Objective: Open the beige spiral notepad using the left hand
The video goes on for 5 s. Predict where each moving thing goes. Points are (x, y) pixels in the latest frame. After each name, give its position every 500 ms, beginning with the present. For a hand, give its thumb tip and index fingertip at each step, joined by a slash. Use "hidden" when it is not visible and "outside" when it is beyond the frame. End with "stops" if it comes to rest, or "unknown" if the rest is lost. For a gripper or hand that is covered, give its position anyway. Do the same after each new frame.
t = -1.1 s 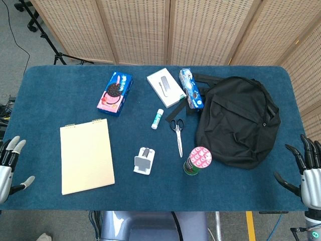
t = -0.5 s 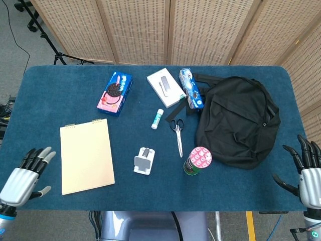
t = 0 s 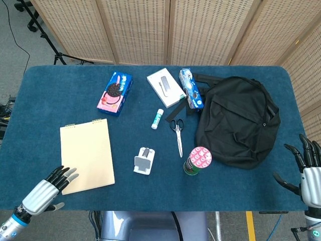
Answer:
beige spiral notepad: (86, 156) (86, 156) (86, 156) (87, 155) (87, 153) (87, 153) (87, 153) (86, 159) (82, 172) (82, 185) (83, 191)
left robot hand: (63, 204)/(78, 175) (62, 199)/(74, 172) (64, 197)/(75, 171) (64, 193)/(74, 168) (65, 191)/(68, 177) (64, 190)/(68, 178) (64, 189)/(67, 179) (65, 196)/(69, 186) (65, 211)/(68, 201) (68, 225)/(72, 216) (72, 228)/(74, 220)

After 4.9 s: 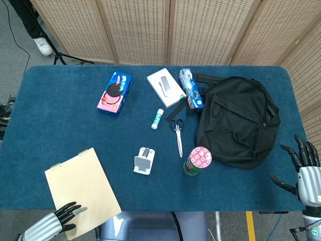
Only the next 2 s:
beige spiral notepad: (82, 193) (84, 185) (83, 180) (75, 169) (72, 153)
left robot hand: (73, 233)/(75, 226) (69, 207)/(70, 196) (51, 168)/(52, 154) (35, 132)/(28, 117) (32, 111)/(15, 98)

